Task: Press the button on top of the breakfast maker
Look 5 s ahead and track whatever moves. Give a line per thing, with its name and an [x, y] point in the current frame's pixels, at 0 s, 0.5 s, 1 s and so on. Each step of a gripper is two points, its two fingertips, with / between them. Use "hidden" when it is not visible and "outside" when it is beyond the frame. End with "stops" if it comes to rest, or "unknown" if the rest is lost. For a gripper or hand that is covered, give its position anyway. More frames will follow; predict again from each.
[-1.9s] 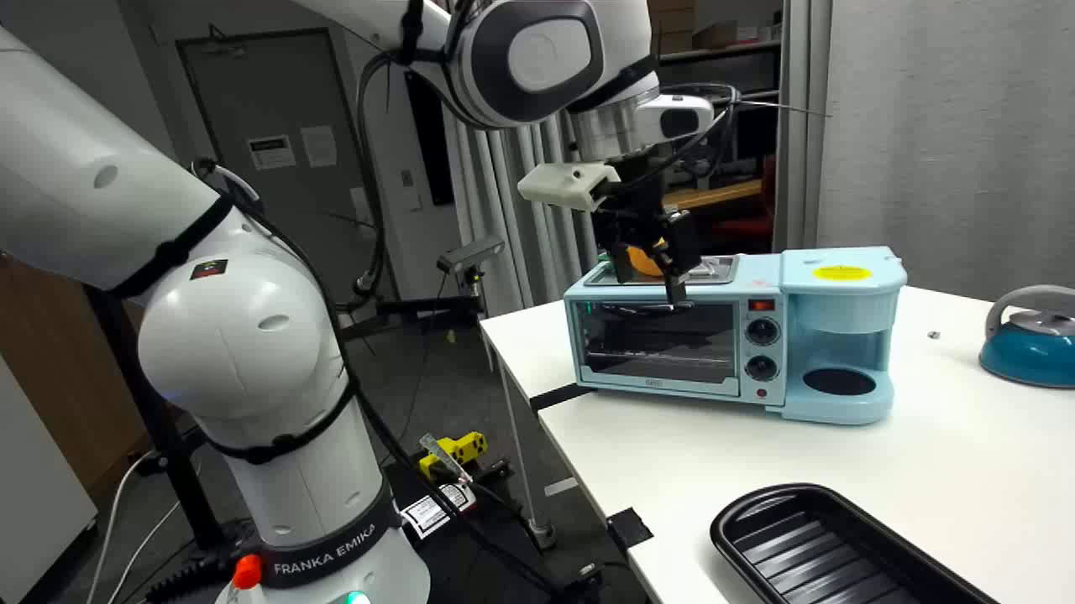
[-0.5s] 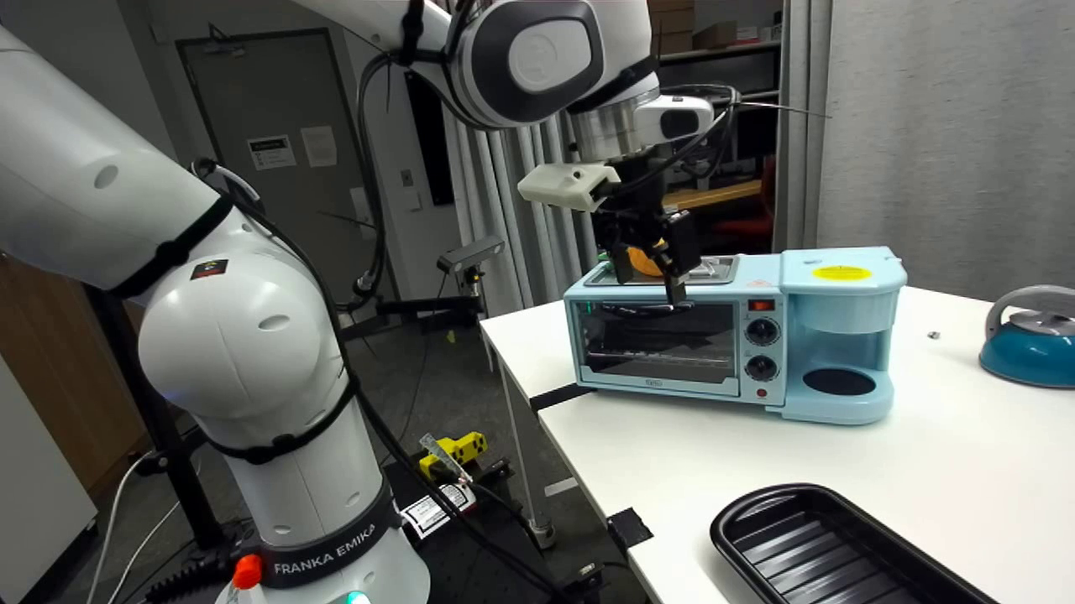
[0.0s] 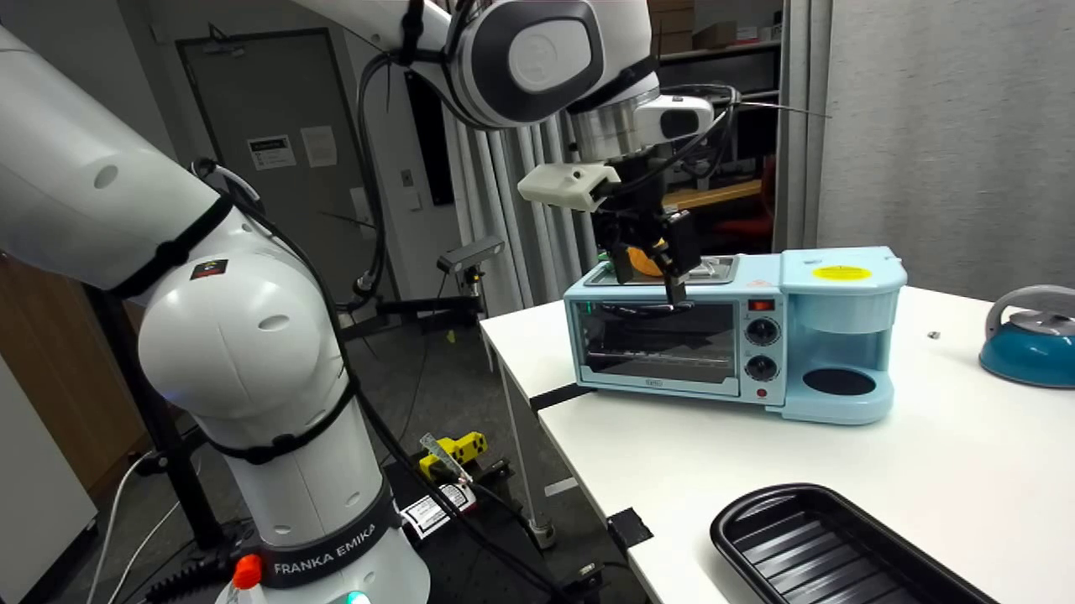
gripper: [676, 299]/[628, 282] [741, 294]/[684, 275] [841, 300]/[770, 280] [843, 299]/[771, 279] [832, 254]/[761, 244] [842, 216]/[772, 213] [840, 218]/[769, 215] [810, 223]/[745, 219] [819, 215]/[755, 212] [835, 226]/[771, 222] [841, 223]/[777, 220]

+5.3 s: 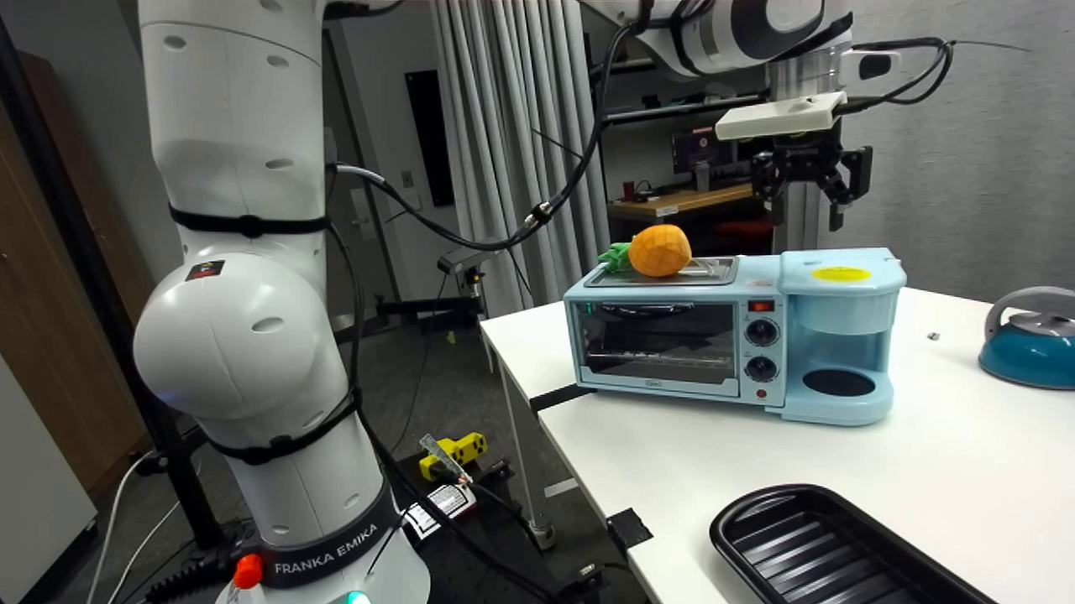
light blue coffee filter basket: [845, 307] [845, 307] [845, 307] [845, 307] [857, 308] [902, 310] stops
gripper: [836, 227]/[780, 224] [817, 232]/[798, 231] [808, 238]/[808, 238] [812, 252]/[811, 252] [814, 259]/[814, 259] [816, 262]/[816, 262] [816, 262]/[816, 262] [820, 247]/[819, 247] [817, 194]/[816, 194] [845, 160]/[817, 166] [866, 146]/[795, 162]

